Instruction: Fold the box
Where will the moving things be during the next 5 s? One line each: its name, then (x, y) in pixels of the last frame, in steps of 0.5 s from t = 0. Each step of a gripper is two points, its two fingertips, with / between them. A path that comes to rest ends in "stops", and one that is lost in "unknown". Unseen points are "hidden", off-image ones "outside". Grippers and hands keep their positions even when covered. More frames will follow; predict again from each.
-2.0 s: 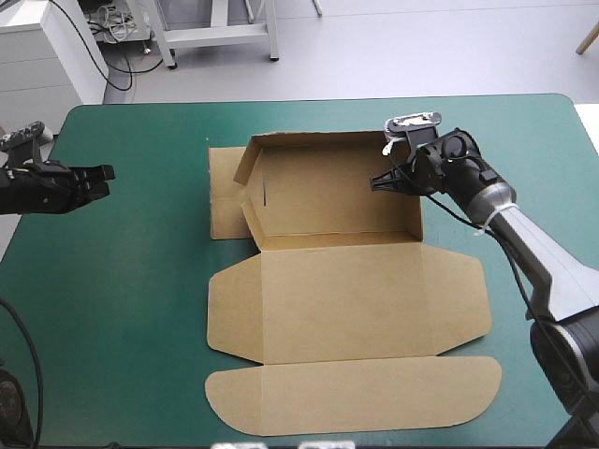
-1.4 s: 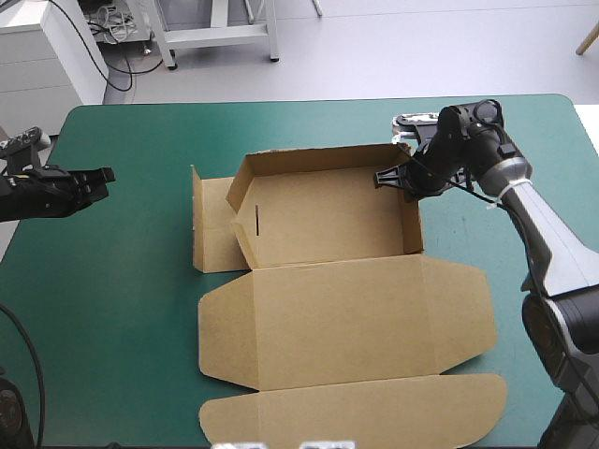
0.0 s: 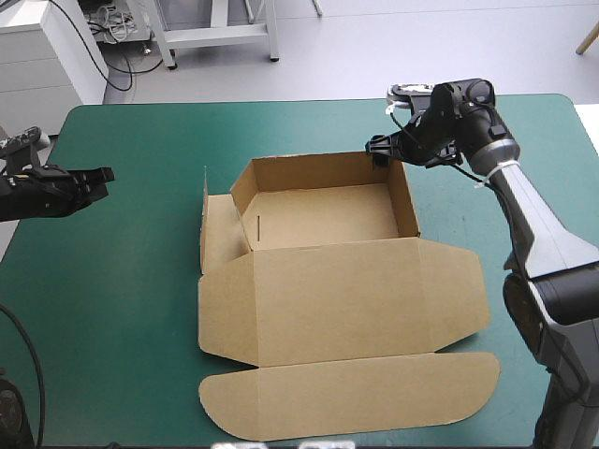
brown cardboard box: (340, 296) (340, 296) (340, 296) (339, 297) (338, 297) (336, 297) (322, 264) (313, 237) (328, 232) (344, 227) (354, 223)
left gripper: (112, 175)/(106, 192) (112, 175)/(106, 192) (112, 175)/(106, 192) (112, 175)/(105, 192) (112, 175)/(105, 192) (111, 175)/(105, 192) (111, 179)/(107, 192) (121, 182)/(120, 191) (168, 178)/(167, 185) (215, 174)/(215, 180) (239, 160)/(239, 165)
right gripper: (379, 166)/(421, 164) (411, 169)/(452, 165) (397, 178)/(438, 174) (396, 189)/(426, 186) (395, 201)/(414, 198) (394, 210)/(403, 208) (406, 180)/(414, 178) (416, 154)/(424, 152) (421, 150)/(429, 148) (426, 145)/(434, 143) (431, 143)/(439, 141)

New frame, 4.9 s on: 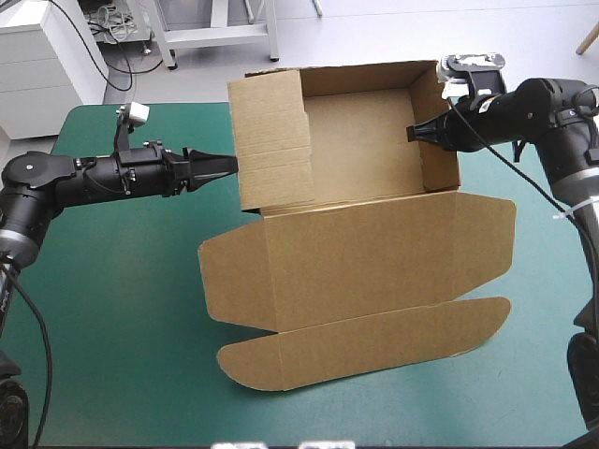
brown cardboard box: (354, 223) (353, 223) (352, 235) (351, 237) (349, 240) (348, 249) (348, 281) (347, 297) (343, 295) (343, 288) (343, 285)
left gripper: (240, 162)/(240, 167) (238, 148)/(238, 155) (263, 158)/(263, 166) (252, 166)/(255, 171) (242, 175)/(247, 177) (236, 187)/(244, 187) (244, 213)/(252, 213) (250, 224)/(259, 224) (255, 216)/(263, 216) (244, 215)/(274, 218) (224, 207)/(263, 210)
right gripper: (431, 143)/(439, 141) (430, 144)/(438, 142) (417, 152)/(426, 150) (414, 153)/(422, 151) (411, 155)/(419, 153) (407, 163)/(416, 161) (405, 188)/(413, 187) (404, 204)/(412, 202) (405, 206)/(413, 205) (390, 209)/(425, 204) (390, 202)/(435, 196)

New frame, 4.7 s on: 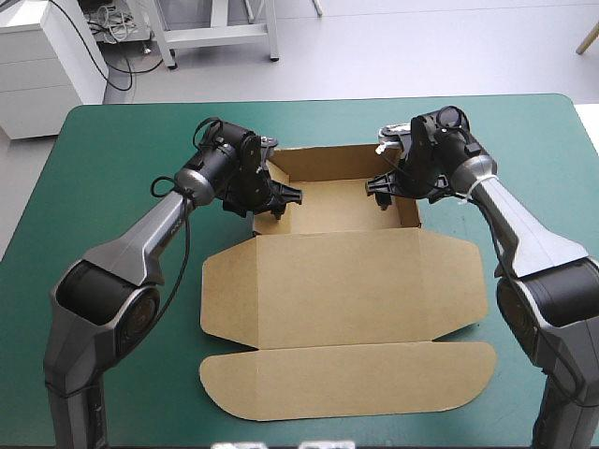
left gripper: (240, 215)/(278, 219) (216, 203)/(255, 206) (192, 190)/(232, 193) (169, 201)/(202, 213) (149, 284)/(159, 326) (136, 327)/(144, 375) stops
right gripper: (384, 210)/(430, 203) (394, 198)/(438, 192) (403, 187)/(446, 181) (406, 181)/(448, 176) (389, 202)/(432, 196) (390, 217)/(418, 212) (394, 217)/(410, 214) (385, 220)/(420, 214) (385, 205)/(432, 197) (407, 157)/(451, 152) (419, 154)/(463, 148)

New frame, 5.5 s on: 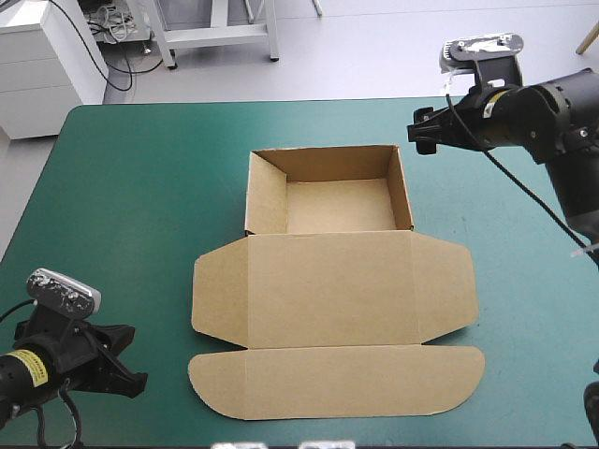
brown cardboard box: (335, 286) (335, 286) (335, 286) (336, 286) (342, 287) (454, 246) (516, 254) (526, 258) stops
left gripper: (134, 330)/(142, 379) (134, 330)/(142, 379) (134, 330)/(142, 379) (134, 330)/(142, 379) (134, 330)/(142, 379) (134, 330)/(142, 379) (134, 330)/(142, 379) (134, 330)/(142, 379) (134, 330)/(142, 379) (119, 323)/(129, 380) (114, 339)/(124, 410)
right gripper: (425, 152)/(470, 147) (390, 171)/(433, 166) (383, 187)/(426, 181) (381, 199)/(419, 192) (396, 194)/(409, 191) (530, 151)/(539, 150) outside outside (569, 106)/(597, 109) (485, 217)/(516, 180) (475, 324)/(504, 267)

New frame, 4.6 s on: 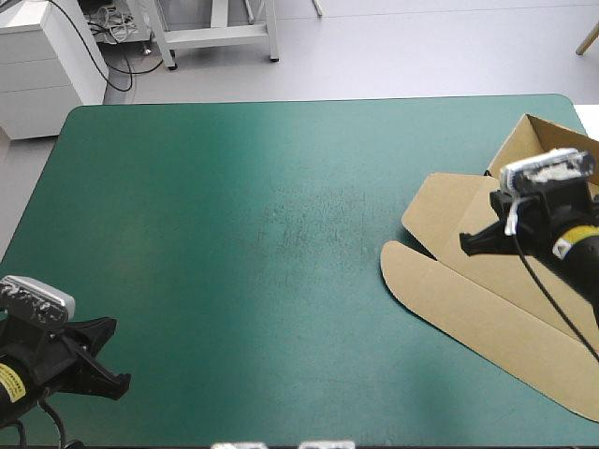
left gripper: (115, 322)/(125, 381) (114, 343)/(124, 417) (113, 358)/(124, 434) stops
right gripper: (465, 243)/(496, 197) (477, 343)/(506, 285) (480, 384)/(508, 323) (485, 397)/(514, 329) (490, 404)/(519, 331) stops

